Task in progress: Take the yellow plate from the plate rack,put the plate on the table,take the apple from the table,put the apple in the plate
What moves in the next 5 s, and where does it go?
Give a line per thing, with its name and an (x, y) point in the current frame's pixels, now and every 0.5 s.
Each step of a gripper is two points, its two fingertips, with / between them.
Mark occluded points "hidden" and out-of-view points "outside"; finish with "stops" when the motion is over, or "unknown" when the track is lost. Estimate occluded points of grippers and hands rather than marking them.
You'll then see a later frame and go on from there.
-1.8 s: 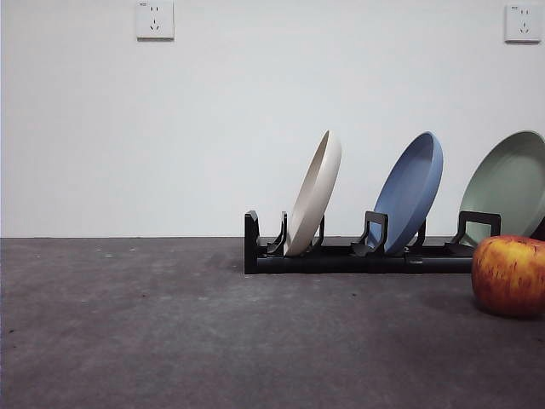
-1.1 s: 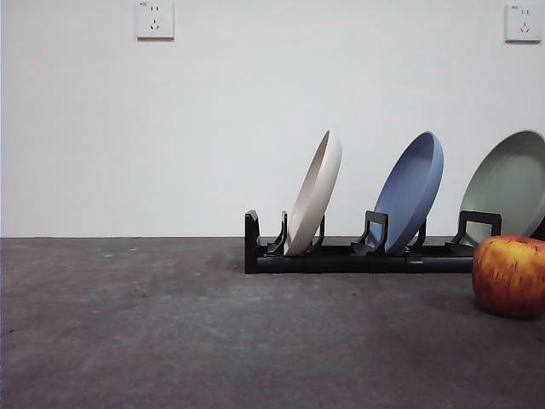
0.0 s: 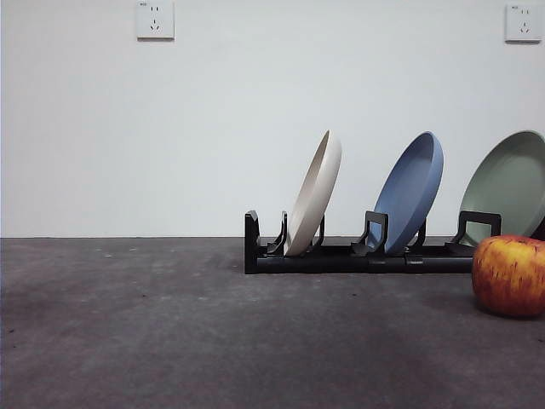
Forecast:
pale cream-yellow plate: (313, 193) (313, 193) (313, 193) (313, 193) (313, 193) (313, 193) (313, 193) (313, 193) (316, 187) (311, 103) (244, 37)
left gripper: outside outside outside outside outside (293, 114)/(342, 74) (301, 149)/(353, 119) (323, 152)/(343, 144) (329, 144)/(345, 142) (316, 48)/(333, 46) outside

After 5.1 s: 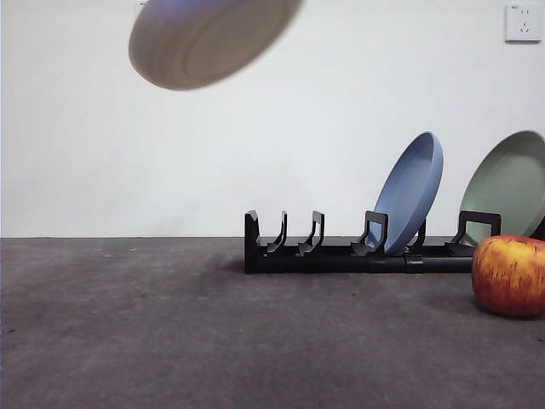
pale cream-yellow plate: (217, 26) (287, 149) (275, 273) (265, 310) stops
red-yellow apple: (513, 276) (513, 276) (513, 276) (513, 276) (513, 276) (513, 276) (513, 276) (513, 276) (440, 156) (303, 192) (277, 273)
left gripper: outside (342, 162)/(348, 169) (307, 293)/(312, 303) (282, 331)/(315, 380) outside outside outside outside outside outside outside
right gripper: outside outside outside outside (525, 37)/(543, 47) (463, 158)/(543, 164) (457, 249)/(542, 244) (479, 277)/(538, 265) (408, 155)/(472, 151) (270, 190)/(333, 190) (242, 277)/(311, 263)

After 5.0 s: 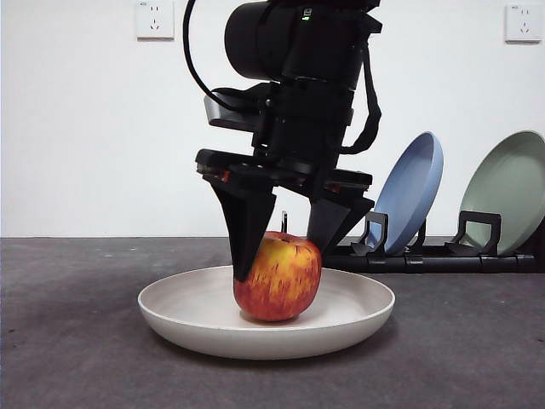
right gripper: (241, 280)/(310, 266) (247, 283)/(317, 267) (249, 270)/(330, 263) (298, 146)/(381, 155) outside outside outside outside outside outside outside

